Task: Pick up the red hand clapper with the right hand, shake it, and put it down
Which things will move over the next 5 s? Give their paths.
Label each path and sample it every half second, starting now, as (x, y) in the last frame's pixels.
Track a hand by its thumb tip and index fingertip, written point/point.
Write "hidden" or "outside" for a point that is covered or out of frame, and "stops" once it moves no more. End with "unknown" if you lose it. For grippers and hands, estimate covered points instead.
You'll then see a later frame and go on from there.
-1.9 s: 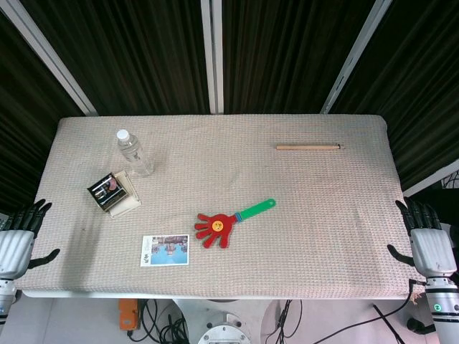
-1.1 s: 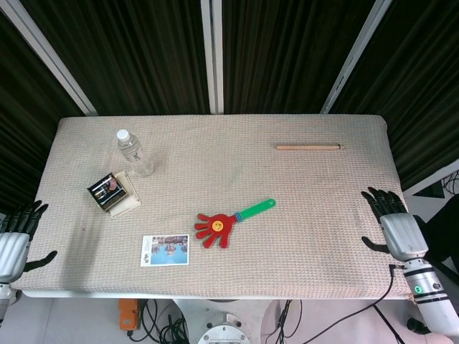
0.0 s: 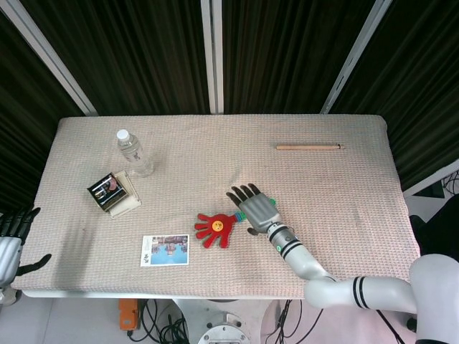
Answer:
red hand clapper with green handle: (232, 221) (232, 221) (232, 221) (233, 222) (233, 222) (232, 219) (234, 210) (245, 187) (261, 166) (259, 180) (274, 191)
left robot hand: (51, 255)/(39, 208) (49, 255)/(37, 208) (45, 256)/(31, 209) (42, 257)/(27, 210) (41, 257)/(26, 210) (42, 257)/(27, 210) (43, 257)/(28, 210) (46, 256)/(31, 209) (48, 255)/(33, 208) (51, 254)/(37, 208) (52, 254)/(38, 208)
right robot hand: (248, 229)/(227, 193) (239, 229)/(222, 199) (235, 226)/(226, 209) (235, 225)/(229, 212) (235, 224)/(229, 212) (234, 222)/(230, 210) (235, 214)/(233, 202) (247, 195)/(249, 182) (265, 180)/(267, 165) (264, 188)/(264, 174) (273, 197)/(269, 184)

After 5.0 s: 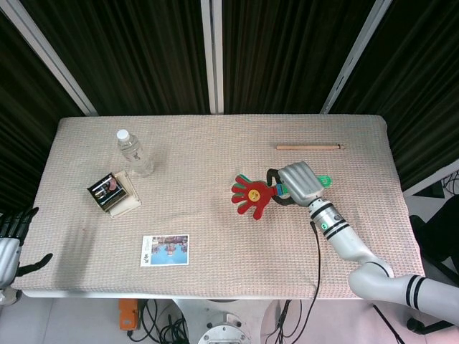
red hand clapper with green handle: (275, 192) (268, 173) (279, 162) (284, 168) (281, 186) (275, 176) (299, 153) (293, 166) (287, 183) (262, 191) (234, 206)
left robot hand: (52, 254)/(38, 208) (54, 253)/(39, 206) (55, 253)/(43, 207) (56, 255)/(45, 208) (56, 255)/(46, 208) (56, 254)/(46, 208) (56, 254)/(46, 208) (57, 255)/(47, 208) (58, 255)/(47, 208) (54, 255)/(43, 209) (48, 257)/(34, 211)
right robot hand: (273, 197)/(270, 185) (273, 182)/(275, 168) (286, 177)/(286, 160) (287, 181)/(286, 165) (278, 192)/(277, 179) (275, 185)/(277, 171) (291, 173)/(296, 158) (288, 178)/(291, 165) (284, 189)/(283, 177) (262, 197)/(263, 184) (234, 211)/(234, 199)

